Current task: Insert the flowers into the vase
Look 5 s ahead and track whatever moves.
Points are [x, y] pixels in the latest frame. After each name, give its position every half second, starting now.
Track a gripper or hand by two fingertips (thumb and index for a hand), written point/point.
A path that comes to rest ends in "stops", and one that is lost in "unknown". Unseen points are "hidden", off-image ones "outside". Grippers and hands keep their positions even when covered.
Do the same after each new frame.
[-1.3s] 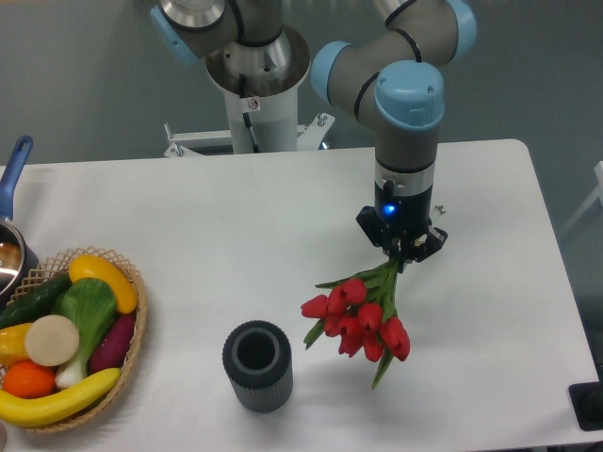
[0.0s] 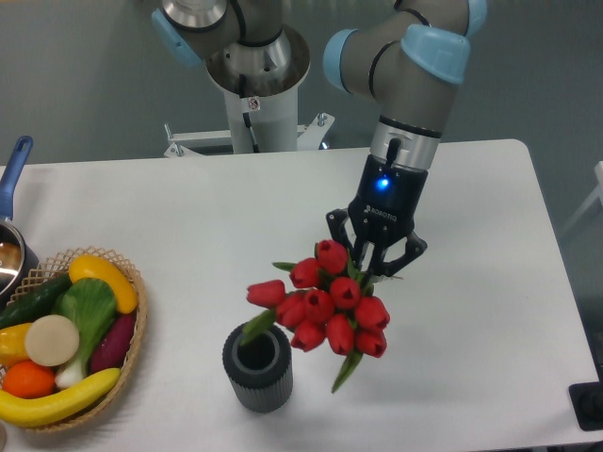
red tulip bouquet: [325, 305] [295, 267] [272, 221] [237, 237] [223, 271] [209, 304] [195, 337] [198, 351] [206, 358] [206, 373] [206, 388]
gripper: [358, 294]/[352, 292] [325, 290]/[319, 287] [292, 272]/[284, 266] [261, 287]/[255, 281] [239, 321]/[233, 315] [234, 339]/[228, 333] [223, 355]/[218, 349] [228, 365]/[221, 357] [237, 367]/[229, 356] [243, 372]/[232, 360] [256, 379]/[228, 348]

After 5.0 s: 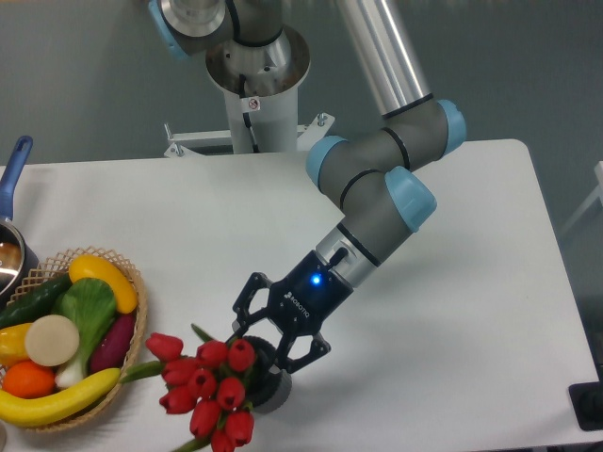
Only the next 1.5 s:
red tulip bouquet: [206, 388] [223, 370] [230, 363] [187, 330]
dark gray ribbed vase: [258, 365] [258, 365] [258, 365] [220, 339]
human hand: outside outside [218, 421]/[289, 386] [195, 381]/[253, 350]
gripper: [256, 379]/[228, 348] [262, 376]/[233, 344] [318, 359]/[271, 315] [415, 298]/[358, 266]

